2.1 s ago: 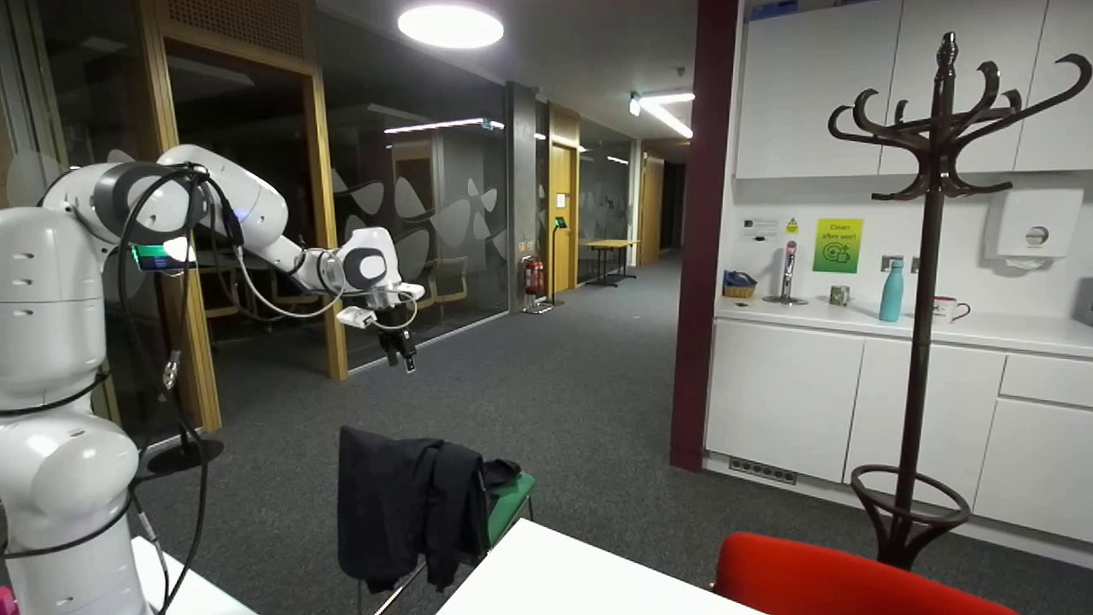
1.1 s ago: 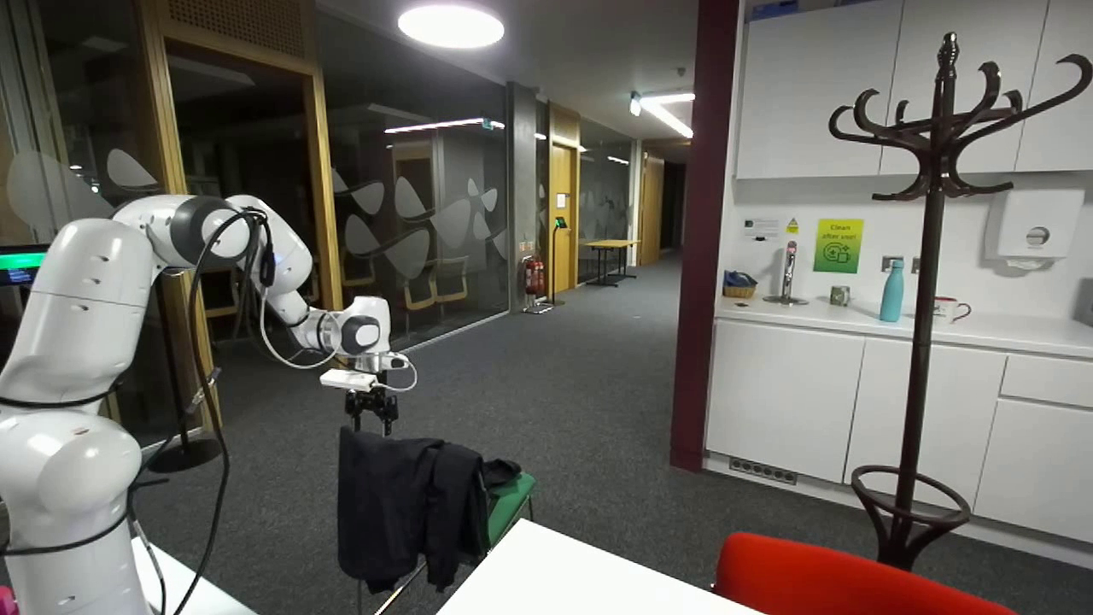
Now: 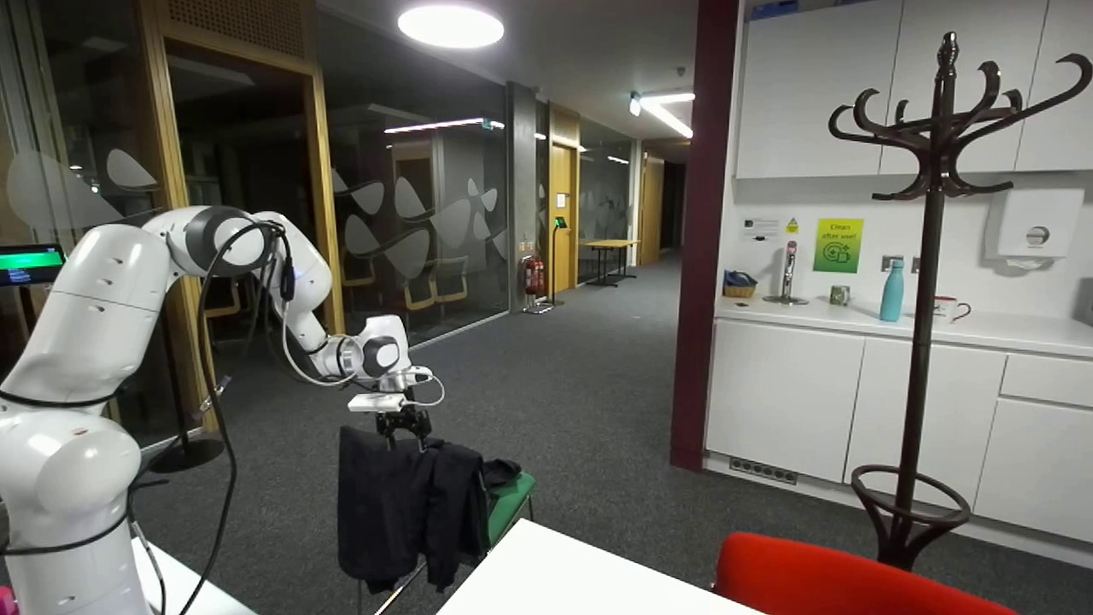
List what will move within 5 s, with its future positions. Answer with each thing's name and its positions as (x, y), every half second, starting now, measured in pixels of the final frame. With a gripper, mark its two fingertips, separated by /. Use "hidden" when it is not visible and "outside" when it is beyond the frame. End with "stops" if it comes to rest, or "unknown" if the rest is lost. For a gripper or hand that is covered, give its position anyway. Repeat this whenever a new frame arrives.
black jacket: (415, 504) (415, 504) (415, 504) (415, 504) (415, 504) (415, 506) (415, 503) (418, 492) (430, 472) (439, 465) (445, 464)
gripper: (424, 450)/(395, 450) (432, 439)/(404, 439) (431, 440)/(404, 440) (427, 442)/(400, 441) (424, 452)/(400, 449) (413, 451)/(404, 450) (410, 448)/(409, 448) (422, 418)/(421, 418) (443, 367)/(443, 367) (457, 336)/(457, 336) (457, 339)/(456, 339)

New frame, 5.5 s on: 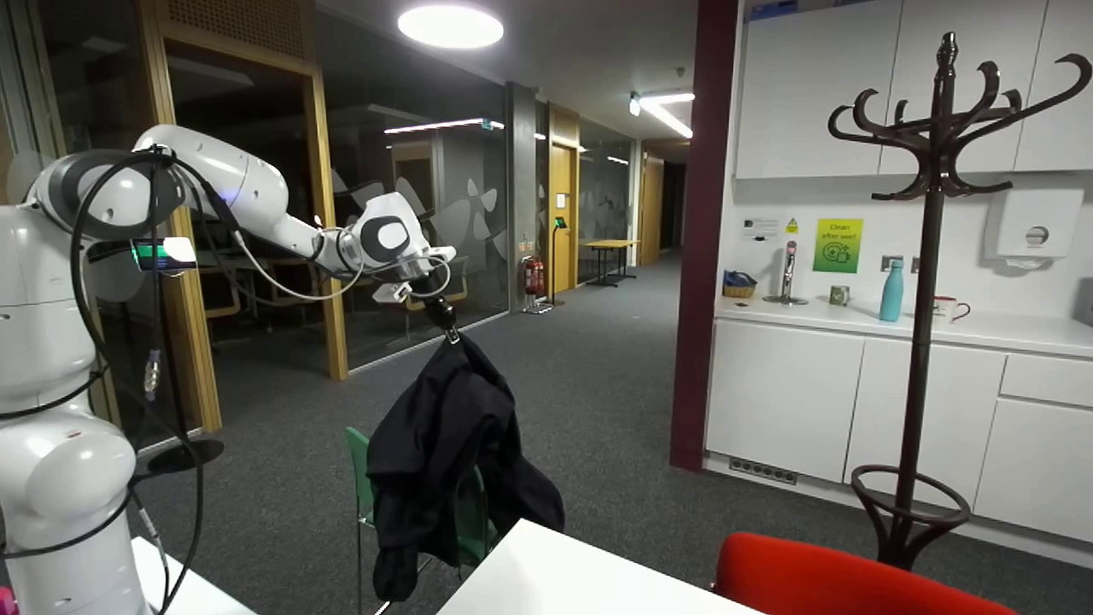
black jacket: (453, 463) (479, 462) (566, 456) (602, 466) (597, 472) (586, 472) hidden hidden hidden hidden hidden
gripper: (457, 341)/(456, 341) (504, 342)/(504, 342) (571, 327)/(571, 327) (589, 339)/(589, 339) (582, 345)/(582, 345) (575, 341)/(575, 339) (575, 330)/(577, 319) (558, 315)/(556, 302) (518, 292)/(510, 282) (468, 297)/(454, 288) (436, 306)/(416, 301)

